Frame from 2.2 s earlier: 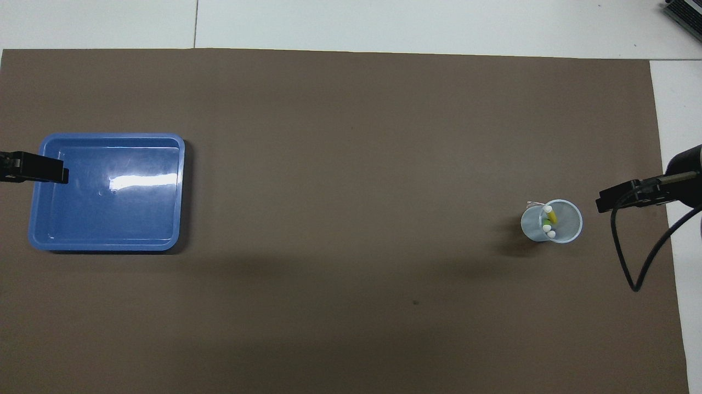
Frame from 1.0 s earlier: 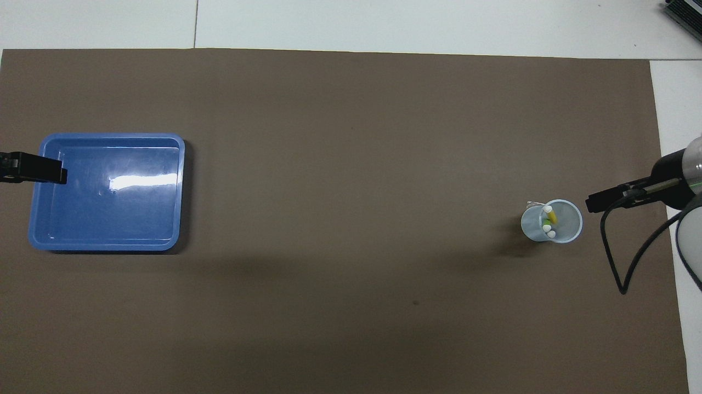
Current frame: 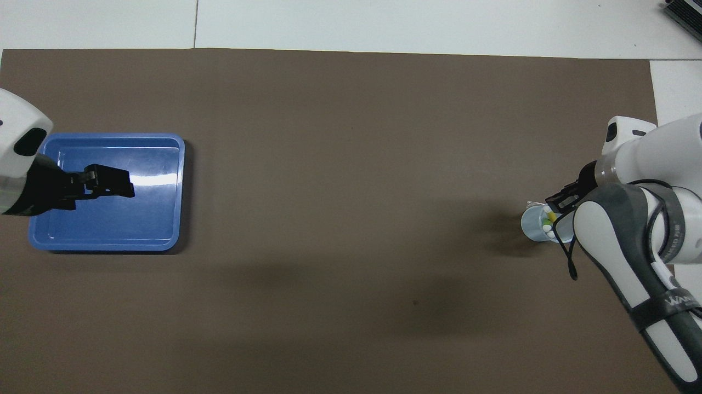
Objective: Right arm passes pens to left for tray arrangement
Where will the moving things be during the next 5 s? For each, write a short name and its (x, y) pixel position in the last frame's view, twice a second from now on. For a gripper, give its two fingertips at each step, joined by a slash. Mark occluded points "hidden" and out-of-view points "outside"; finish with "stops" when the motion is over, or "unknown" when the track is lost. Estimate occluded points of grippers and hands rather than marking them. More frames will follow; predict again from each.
yellow pen: (551, 217) (551, 217) (551, 217) (551, 217) (551, 217) (562, 219) (569, 221) (530, 223) (420, 224) (342, 211) (338, 212)
purple pen: (550, 231) (550, 231) (550, 231) (550, 231) (550, 231) (553, 233) (561, 231) (564, 222) (564, 222) hidden hidden
robot's left gripper: (130, 190)/(75, 203) (183, 219)/(142, 246) (220, 246)/(187, 281) (240, 234)/(225, 283) (266, 226)/(261, 276) (291, 225)/(289, 274) (288, 222)/(287, 272) (287, 207)/(294, 260) (281, 188)/(296, 241) (312, 200)/(325, 253) (321, 203)/(336, 251)
robot's right gripper: (566, 191)/(548, 202) (559, 199)/(540, 208) (557, 205)/(538, 214) (555, 202)/(539, 209) (553, 204)/(539, 211) (556, 205)/(549, 208) (608, 196)/(601, 203) (545, 195)/(536, 200) (441, 207)/(433, 204) (370, 207)/(364, 199) (369, 208)/(365, 199)

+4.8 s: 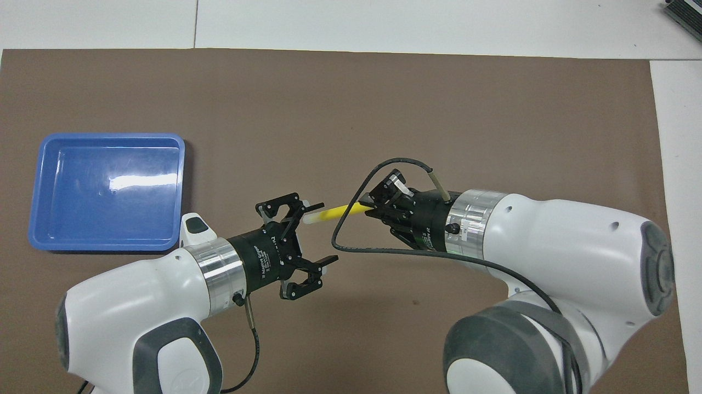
yellow pen: (338, 212) (338, 212) (338, 212) (338, 213) (339, 214) (344, 217) (344, 217) (325, 222) (228, 231) (161, 236) (140, 220)
robot's left gripper: (319, 204)/(333, 254) (326, 203)/(341, 251) (334, 204)/(349, 250) (338, 206)/(349, 238) (342, 203)/(354, 236) (345, 205)/(349, 216) (345, 206)/(349, 215) (328, 213)/(328, 222) (234, 230)/(228, 235) (167, 238)/(159, 238) (143, 222)/(135, 222)
robot's right gripper: (369, 208)/(364, 200) (370, 208)/(365, 200) (370, 209)/(365, 200) (370, 209)/(365, 201) (371, 209)/(366, 201) (371, 212)/(366, 203) (371, 212)/(366, 203) (386, 231)/(361, 191) (492, 239)/(449, 232) (571, 231)/(533, 248) (580, 245)/(557, 252)

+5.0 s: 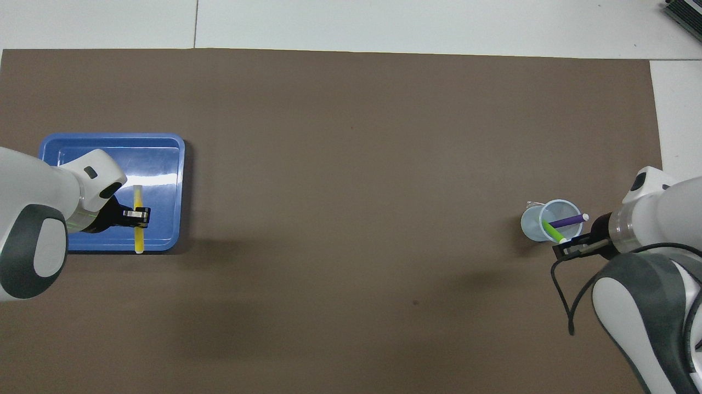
yellow pen: (138, 219) (140, 202) (148, 191) (146, 191) (146, 190) (146, 190) (146, 190) (146, 190) (146, 190) (146, 190) hidden
green pen: (551, 230) (551, 230) (551, 229) (551, 225) (555, 226) (552, 230) (498, 237) (446, 229) (391, 214) (343, 200) (327, 205)
robot's left gripper: (143, 220)/(135, 220) (144, 202)/(136, 202) (152, 192)/(145, 192) (151, 191)/(142, 191) (162, 190)/(130, 191) (162, 186)/(124, 190) (161, 165)/(124, 185) (209, 147)/(189, 191) (242, 137)/(239, 186) (271, 140)/(270, 194) (321, 158)/(310, 212)
robot's right gripper: (580, 244)/(557, 251) (574, 236)/(551, 239) (571, 239)/(549, 241) (567, 237)/(558, 238) (575, 240)/(568, 243) (599, 243)/(590, 247) (529, 251)/(522, 255) (471, 250)/(463, 252) (416, 233)/(408, 235) (363, 225)/(355, 225) (347, 230)/(339, 230)

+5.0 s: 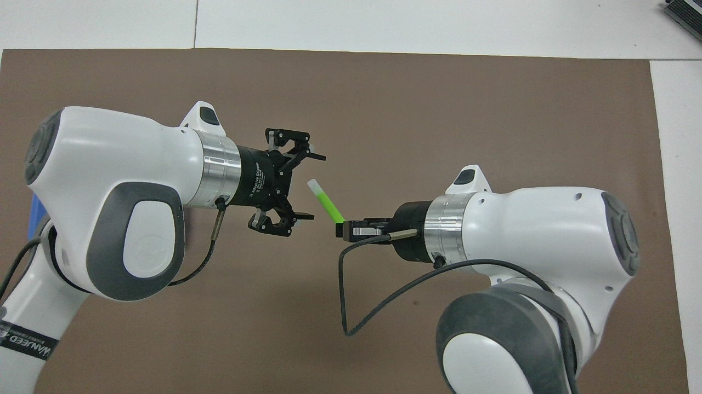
green pen: (327, 205) (327, 205) (328, 206) (325, 215) (325, 217) (324, 217) (266, 221) (177, 227) (103, 222) (91, 206) (100, 198)
robot's left gripper: (319, 157)/(309, 211) (330, 182)/(315, 232) (340, 196)/(327, 235) (339, 209)/(335, 220) (340, 210)/(336, 220) (337, 210)/(334, 220) (279, 223)/(273, 230) (188, 232)/(179, 234) (105, 227)/(96, 227) (97, 209)/(88, 209) (106, 200)/(97, 200)
robot's right gripper: (347, 230)/(339, 230) (348, 230)/(340, 230) (348, 230)/(340, 230) (350, 228)/(342, 228) (352, 227)/(343, 226) (391, 221)/(355, 217) (500, 228)/(460, 248) (567, 213)/(538, 241) (574, 201)/(564, 228) (558, 194)/(566, 221) (558, 200)/(577, 226)

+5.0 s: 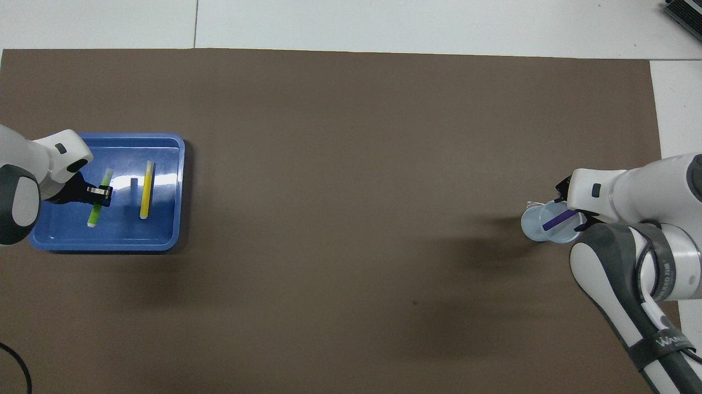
purple pen: (560, 219) (560, 219) (560, 219) (560, 219) (560, 221) (584, 230) (568, 244) (494, 250) (437, 235) (378, 215) (348, 208)
robot's left gripper: (105, 201)/(96, 200) (112, 195)/(104, 194) (122, 197)/(95, 193) (122, 195)/(89, 191) (119, 185)/(81, 186) (143, 177)/(104, 190) (191, 163)/(161, 198) (230, 142)/(218, 189) (262, 133)/(264, 185) (312, 151)/(308, 198) (343, 176)/(330, 221)
robot's right gripper: (558, 200)/(577, 226) (566, 201)/(585, 227) (572, 201)/(589, 225) (571, 204)/(584, 222) (574, 211)/(578, 217) (604, 213)/(608, 221) (610, 242)/(612, 252) (517, 260)/(514, 267) (461, 247)/(455, 247) (394, 226)/(388, 221) (354, 233)/(347, 228)

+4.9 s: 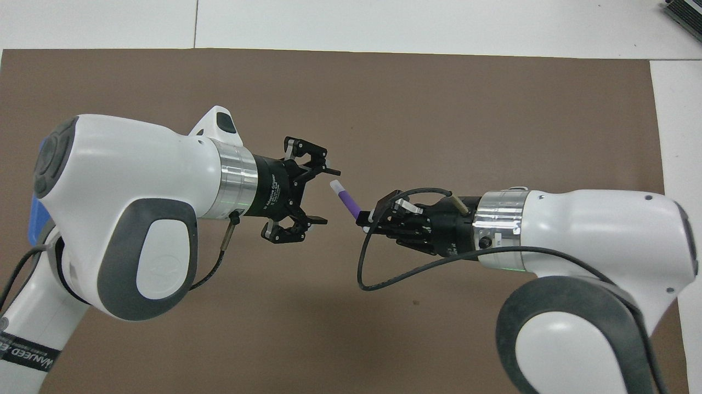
purple pen: (350, 206) (339, 217) (339, 217) (338, 217) (335, 222) (334, 223) (313, 226) (249, 229) (162, 225) (91, 214) (61, 203)
robot's left gripper: (336, 172)/(324, 217) (352, 197)/(334, 240) (346, 201)/(327, 243) (353, 207)/(336, 243) (349, 219)/(344, 230) (349, 219)/(344, 230) (336, 220)/(331, 230) (266, 232)/(258, 238) (170, 228)/(160, 230) (88, 220)/(77, 220) (59, 208)/(49, 207)
robot's right gripper: (363, 226)/(357, 221) (354, 237)/(347, 232) (354, 238)/(348, 233) (354, 238)/(348, 233) (355, 238)/(349, 233) (356, 238)/(349, 232) (379, 243)/(347, 218) (421, 247)/(379, 235) (512, 252)/(465, 252) (571, 251)/(521, 254) (645, 249)/(594, 252)

